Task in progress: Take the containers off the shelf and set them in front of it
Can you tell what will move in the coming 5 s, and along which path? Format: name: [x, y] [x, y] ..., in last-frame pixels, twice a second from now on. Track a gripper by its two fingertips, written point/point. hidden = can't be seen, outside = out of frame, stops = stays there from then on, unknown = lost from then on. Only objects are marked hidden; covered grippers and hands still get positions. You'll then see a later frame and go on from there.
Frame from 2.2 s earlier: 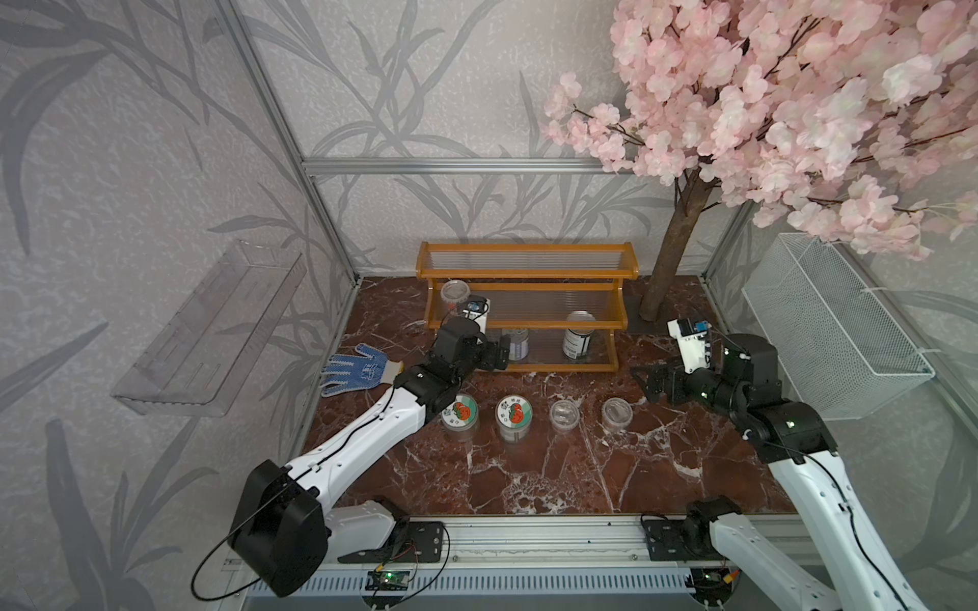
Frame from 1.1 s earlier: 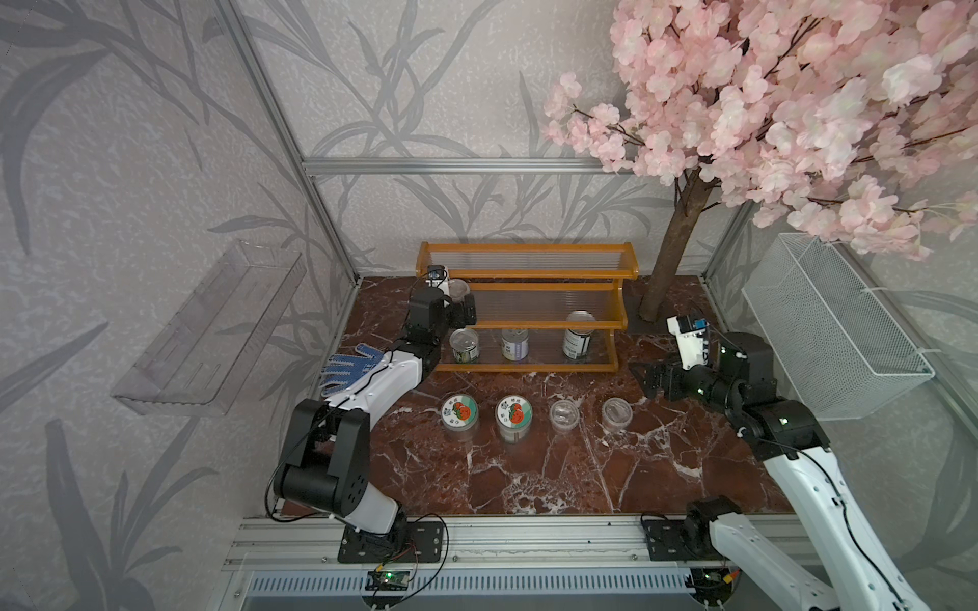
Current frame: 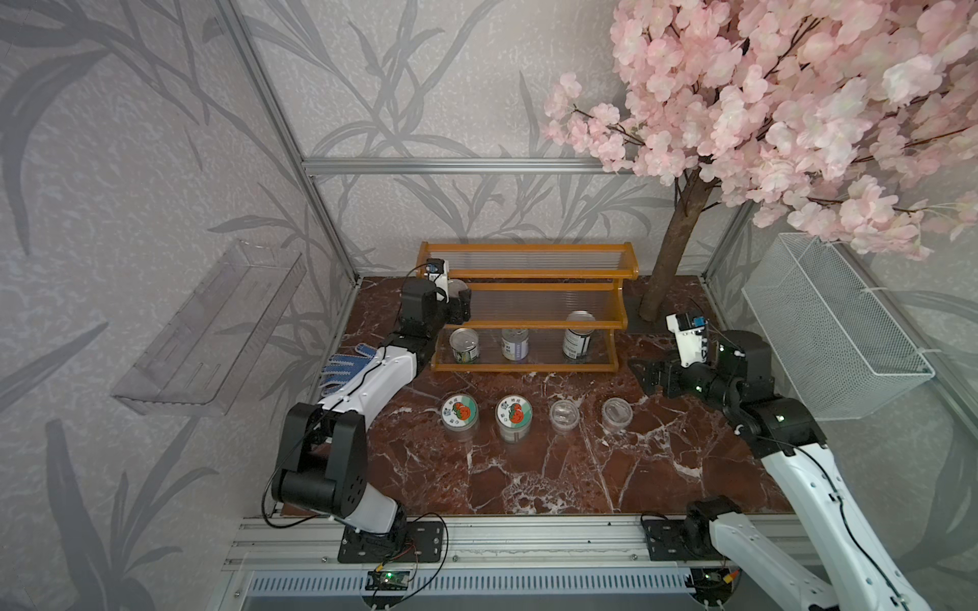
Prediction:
clear plastic jar: [455, 296] [463, 308] [487, 337] [494, 389] [482, 438] hidden hidden hidden hidden hidden [455, 475]
robot's left gripper: [442, 290]/[470, 292] [448, 299]/[476, 304] [475, 324]/[504, 334] [482, 387]/[513, 395] [468, 433]/[499, 437] [448, 457]/[478, 459] [444, 459]/[476, 460] [440, 461]/[475, 461] [436, 461]/[473, 461] [433, 448]/[474, 447] [433, 388]/[475, 386]
robot's right gripper: [629, 362]/[665, 353] [628, 363]/[663, 354] [624, 364]/[658, 355] [612, 374]/[639, 360] [605, 378]/[631, 363] stops

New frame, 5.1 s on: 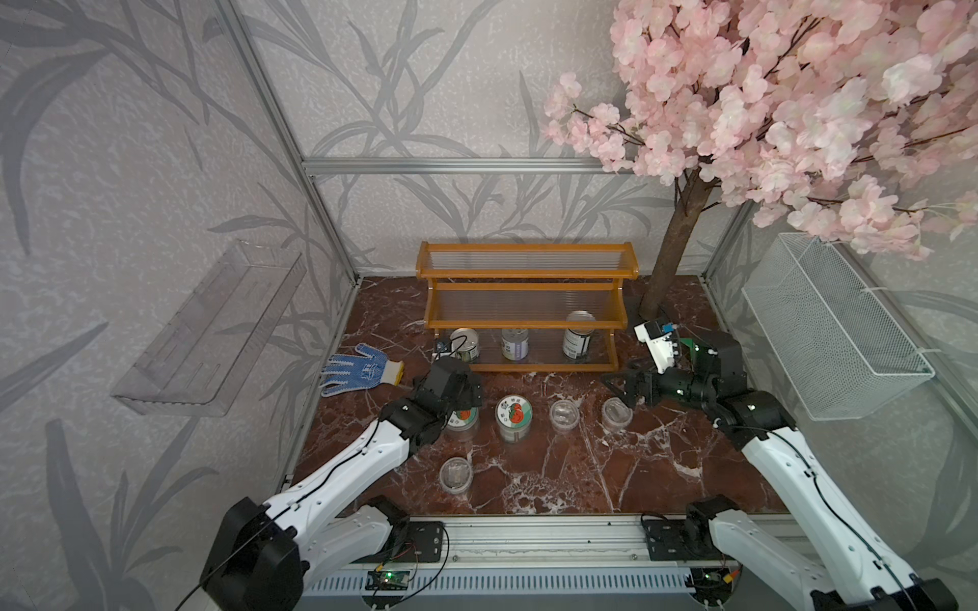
short tin can: [465, 345] [465, 345] [465, 345] [465, 345] [465, 345] [465, 345] [465, 344] [467, 348] [498, 370] [520, 438] [518, 472]
robot's left gripper: [434, 380]/[475, 379] [443, 361]/[480, 363] [447, 354]/[482, 355] [446, 346]/[480, 346] [450, 340]/[483, 341] [455, 340]/[481, 341] [454, 334]/[481, 336] [454, 346]/[481, 349] [485, 364]/[514, 376] [521, 433]/[548, 459] [505, 461]/[529, 486]

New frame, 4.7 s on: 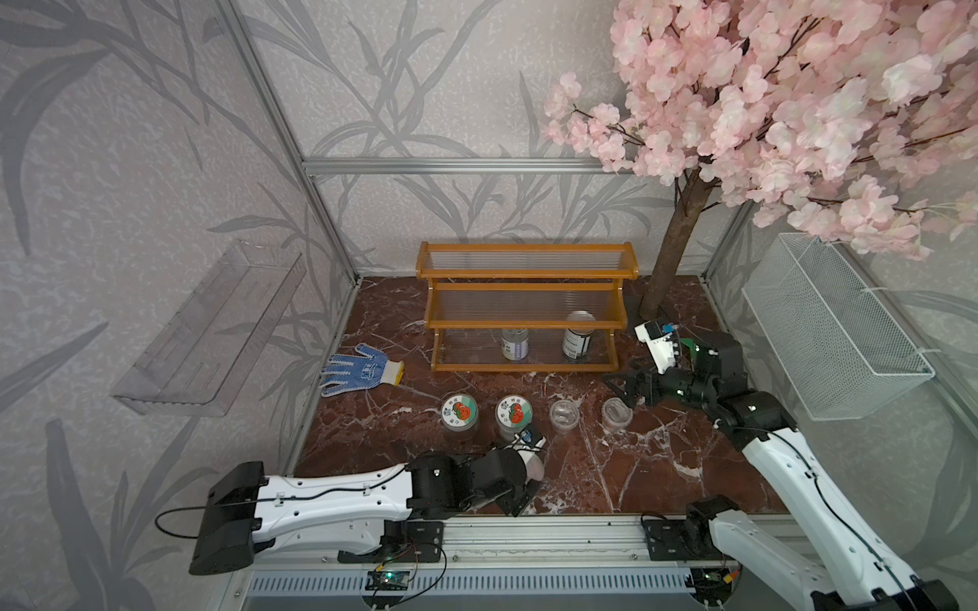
robot's left gripper: [515, 457]/[539, 484] [504, 458]/[529, 482] [501, 459]/[530, 482] [497, 461]/[526, 484] [496, 461]/[526, 486] [494, 402]/[533, 421] [479, 359]/[518, 367] [498, 345]/[534, 351] [498, 339]/[533, 343] [497, 335]/[531, 337] [503, 332]/[530, 335]

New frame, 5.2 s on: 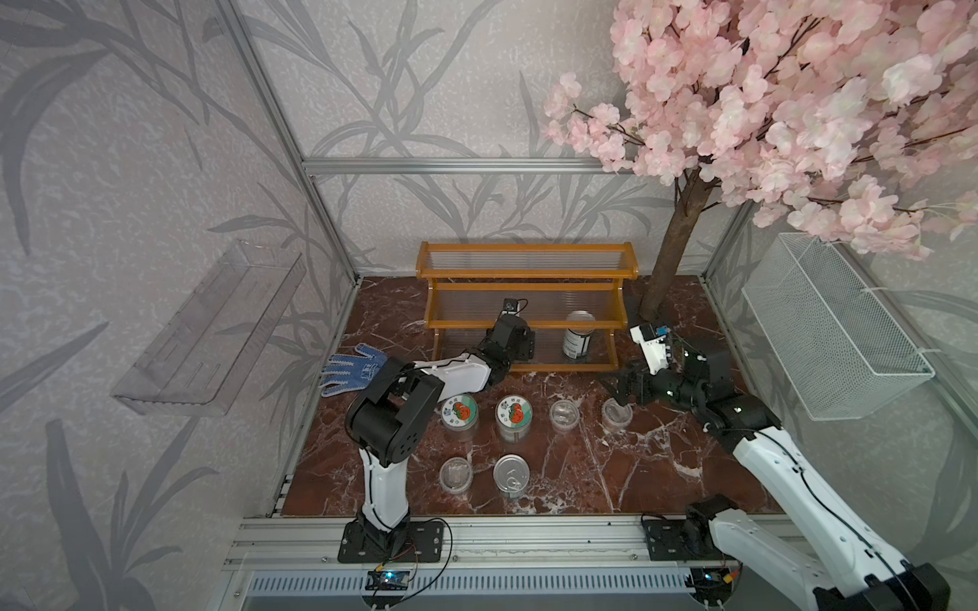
slim can with pale purple label: hidden hidden [518, 349] [545, 365] [575, 437] [579, 464] [572, 475] stops
robot's left gripper: [503, 332]/[530, 335] [506, 335]/[533, 340] [508, 346]/[534, 353] [526, 349]/[554, 363] [571, 420]/[594, 452] [572, 451]/[591, 484] [566, 457]/[584, 492] [557, 455]/[577, 492] [559, 447]/[583, 488] [546, 397]/[577, 430] [538, 393]/[569, 424]
robot's right gripper: [597, 377]/[625, 364] [597, 376]/[624, 364] [597, 375]/[624, 362] [598, 375]/[626, 363] [613, 372]/[643, 362] [613, 372]/[644, 362] [613, 372]/[644, 362] [612, 371]/[642, 361] [586, 378]/[614, 367] [565, 360]/[596, 349] [564, 340]/[597, 330]

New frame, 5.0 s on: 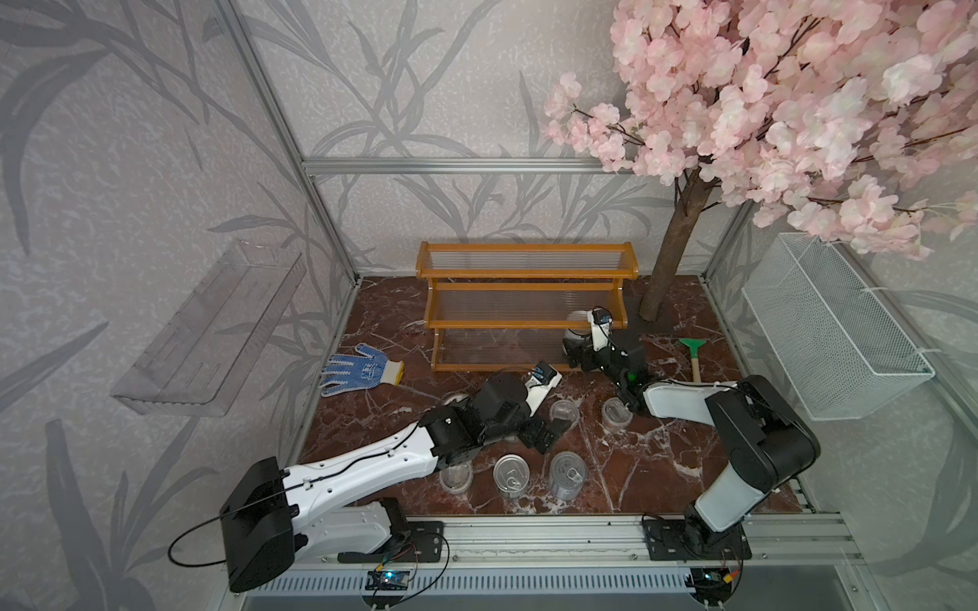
large white-labelled tin can: [578, 335] [578, 331] [578, 331] [579, 331] [582, 340] [588, 350] [604, 379] [617, 429] [625, 449] [622, 457] [628, 463]
robot's left gripper: [538, 393]/[569, 424] [539, 396]/[570, 426] [538, 400]/[568, 430] [535, 401]/[566, 432] [534, 401]/[565, 431] [533, 400]/[563, 430] [533, 395]/[563, 425] [520, 381]/[550, 407] [514, 375]/[545, 400] [508, 378]/[540, 403] [506, 382]/[536, 406]
robot's right gripper: [564, 340]/[597, 330] [566, 333]/[599, 325] [565, 327]/[598, 321] [567, 324]/[593, 320] [569, 334]/[596, 327] [573, 347]/[599, 337] [592, 375]/[618, 354] [601, 433]/[626, 411] [610, 446]/[639, 432] [606, 453]/[635, 440] [606, 457]/[643, 442]

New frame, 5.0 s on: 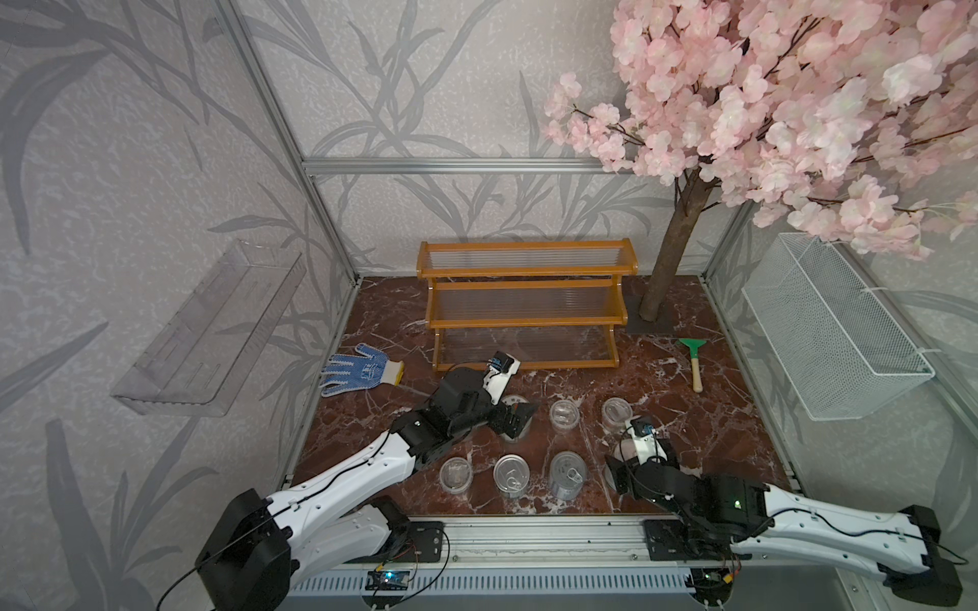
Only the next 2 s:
robot's left gripper: [506, 382]/[536, 406] [499, 380]/[530, 403] [400, 349]/[441, 345] [368, 365]/[406, 355] [362, 360]/[401, 349]
robot's right gripper: [606, 457]/[643, 442] [611, 440]/[652, 427] [649, 369]/[692, 375] [655, 368]/[691, 379] [646, 357]/[681, 360]

